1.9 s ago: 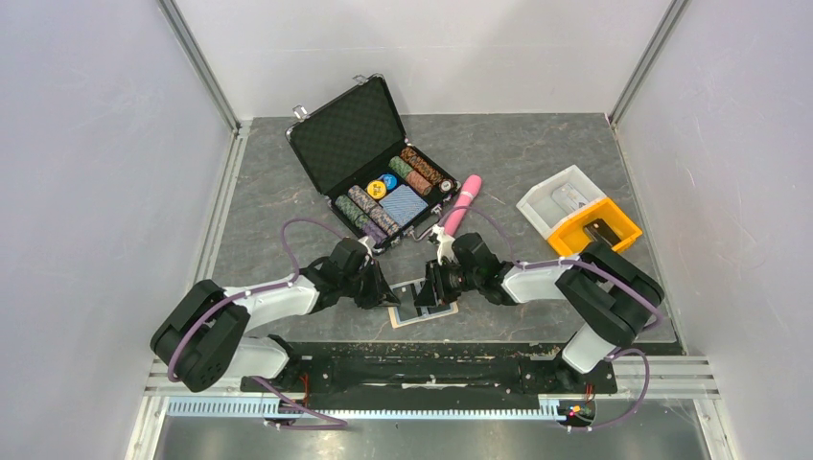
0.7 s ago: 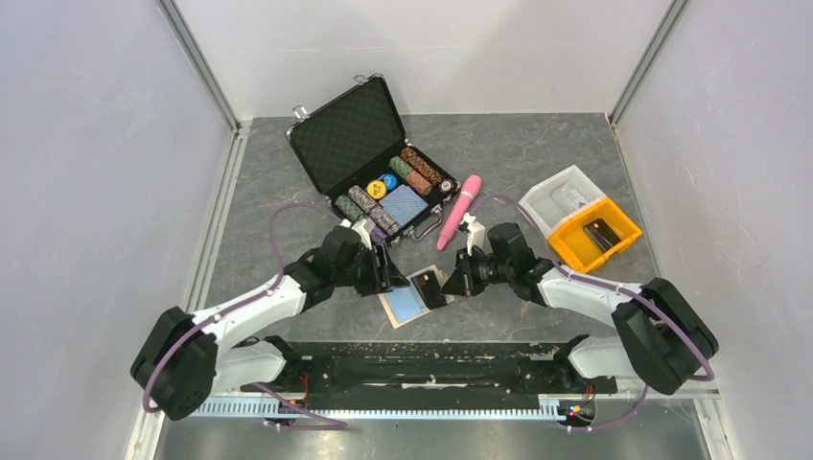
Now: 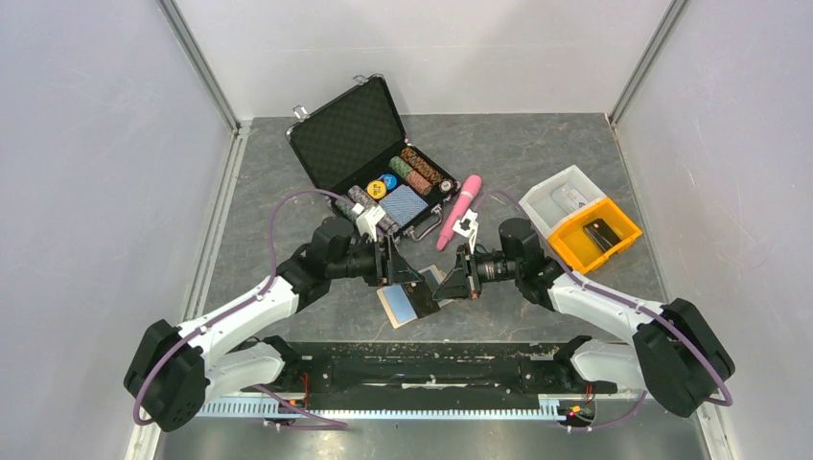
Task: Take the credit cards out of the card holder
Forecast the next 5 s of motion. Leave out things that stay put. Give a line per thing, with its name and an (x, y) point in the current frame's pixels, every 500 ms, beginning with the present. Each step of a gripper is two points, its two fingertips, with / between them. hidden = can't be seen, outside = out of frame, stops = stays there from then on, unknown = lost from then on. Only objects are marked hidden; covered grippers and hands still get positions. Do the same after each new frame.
black credit card: (422, 299) (422, 302) (425, 284) (427, 266) (429, 251) (432, 246) (442, 219) (504, 188) (578, 197) (609, 217) (606, 225)
robot's left gripper: (410, 277)/(421, 277) (422, 279)/(422, 279) (425, 268)/(425, 268) (420, 239)/(420, 239) (421, 231)/(421, 231) (423, 229)/(423, 229) (417, 240)/(428, 230) (402, 246)/(425, 240) (387, 260)/(414, 259) (373, 277)/(399, 286) (353, 273)/(383, 282)
robot's right gripper: (433, 295)/(433, 295) (432, 296)/(432, 296) (441, 270)/(449, 262) (447, 266)/(449, 265) (447, 261)/(447, 260) (446, 255)/(446, 255) (451, 234)/(451, 234) (503, 192)/(503, 192) (599, 201)/(599, 201) (615, 227)/(615, 227) (614, 224)/(614, 224)

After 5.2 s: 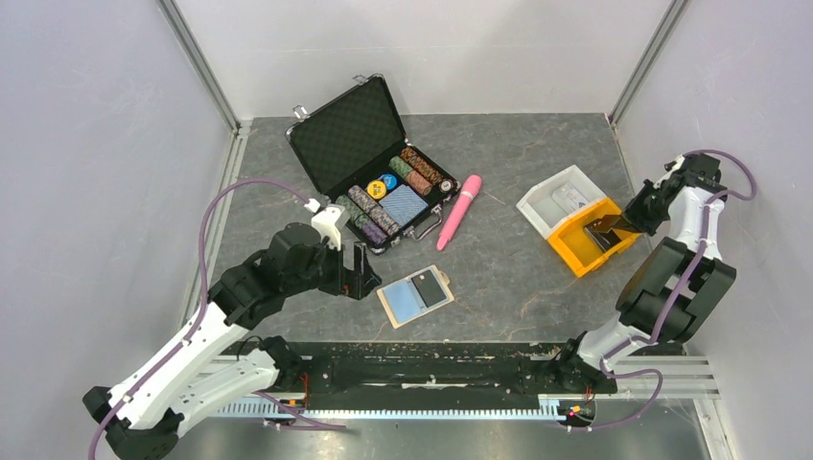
robot's left gripper: (348, 270)/(379, 279) (347, 269)/(379, 277) (348, 270)/(379, 277) (347, 269)/(379, 277) (344, 267)/(376, 274) (352, 270)/(383, 278) (370, 291)/(395, 292) (393, 296)/(407, 295) (399, 292)/(412, 290) stops
robot's right gripper: (613, 224)/(613, 224) (607, 227)/(607, 227) (613, 223)/(613, 223) (616, 220)/(619, 222) (593, 207)/(597, 209) (522, 201)/(529, 202) (456, 260)/(461, 259) (422, 282)/(428, 279) (428, 276)/(435, 273) (436, 280)/(443, 277) (438, 281)/(444, 279)

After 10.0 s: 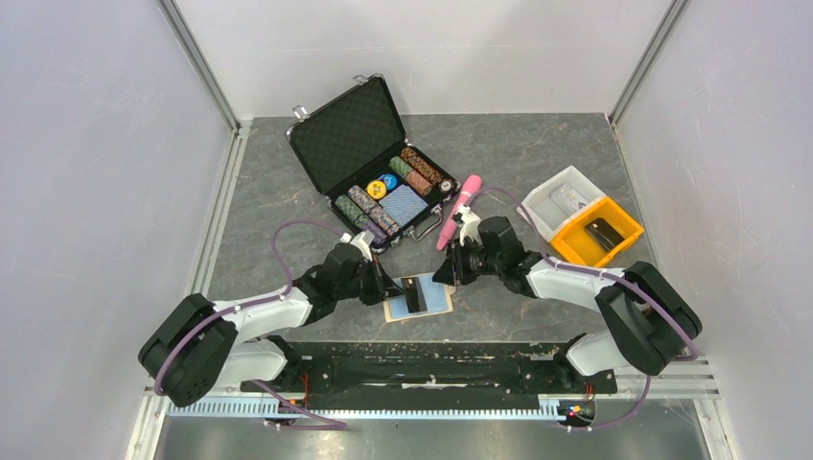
black credit card: (414, 295) (413, 296) (414, 295) (415, 295) (412, 290) (404, 278) (404, 266) (410, 266) (412, 289) (414, 301) (416, 303)
robot's left gripper: (404, 292)/(404, 292) (403, 293)/(403, 293) (406, 293)/(406, 293) (408, 290)/(411, 289) (408, 291)/(408, 291) (395, 276)/(395, 276) (396, 261)/(396, 261) (390, 266)/(399, 263) (389, 264)/(404, 264) (403, 278)/(415, 280) (414, 286)/(414, 286)
robot's right gripper: (434, 277)/(436, 276) (422, 287)/(425, 286) (422, 292)/(425, 291) (422, 292)/(424, 291) (422, 292)/(424, 291) (414, 281)/(421, 276) (407, 276)/(415, 270) (419, 269)/(419, 269) (426, 295)/(426, 295) (426, 306)/(426, 306) (425, 306)/(425, 306)

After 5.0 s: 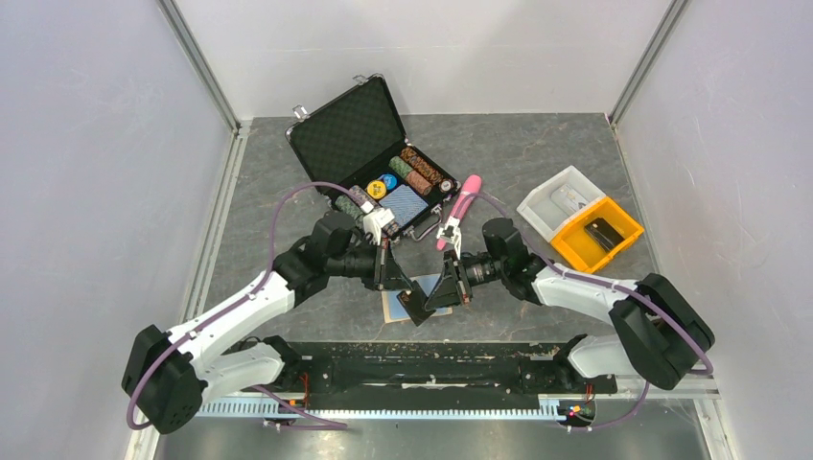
black credit card: (415, 304) (423, 280) (427, 255) (430, 250) (446, 242) (480, 227) (530, 220) (582, 212) (596, 215) (599, 221) (601, 225)
robot's left gripper: (414, 286)/(414, 286) (416, 264)/(416, 264) (415, 241)/(415, 241) (414, 242)/(414, 242) (398, 255)/(418, 249) (367, 241)/(397, 242) (353, 235)/(386, 239) (351, 237)/(383, 243) (345, 236)/(378, 241) (340, 233)/(373, 239) (337, 233)/(371, 239)
robot's right gripper: (425, 306)/(425, 304) (433, 275)/(439, 268) (441, 253)/(444, 247) (443, 255)/(443, 255) (460, 226)/(460, 226) (491, 226)/(491, 226) (558, 209)/(558, 209) (596, 206)/(596, 206) (614, 214)/(614, 214) (615, 216)/(615, 216) (610, 222)/(610, 222)

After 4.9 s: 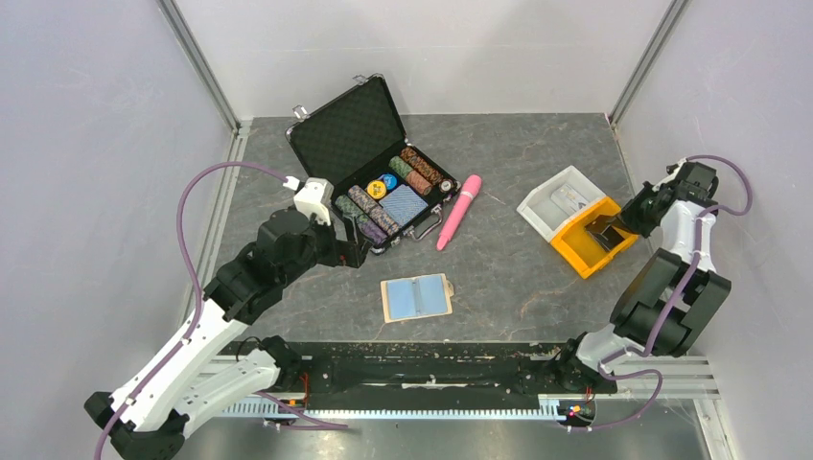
robot's left gripper: (337, 233)/(371, 239) (335, 233)/(369, 239) (334, 233)/(368, 239) (335, 234)/(369, 240) (334, 233)/(368, 239) (333, 233)/(368, 238) (349, 249)/(381, 255) (387, 298)/(393, 298) (397, 302)/(398, 302) stops
robot's right gripper: (611, 221)/(611, 221) (606, 222)/(606, 222) (610, 221)/(610, 221) (615, 220)/(615, 220) (621, 219)/(623, 221) (610, 207)/(613, 209) (521, 215)/(527, 217) (439, 279)/(447, 277) (425, 293)/(433, 291) (433, 291)/(442, 289) (435, 291)/(445, 288)

